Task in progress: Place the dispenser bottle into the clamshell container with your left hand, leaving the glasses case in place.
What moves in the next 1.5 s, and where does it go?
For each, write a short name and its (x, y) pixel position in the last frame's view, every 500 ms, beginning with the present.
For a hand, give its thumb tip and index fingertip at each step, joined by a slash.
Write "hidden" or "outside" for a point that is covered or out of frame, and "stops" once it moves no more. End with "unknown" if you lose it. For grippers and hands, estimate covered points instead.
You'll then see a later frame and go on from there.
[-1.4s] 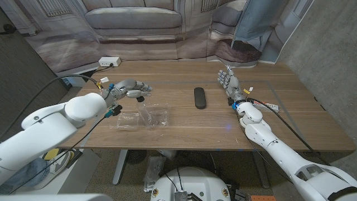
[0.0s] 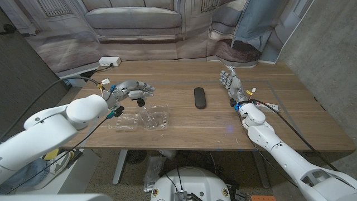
left robot hand: (153, 95)/(155, 89) (156, 90)/(155, 85) (156, 84)/(154, 80) (156, 79)/(154, 75)

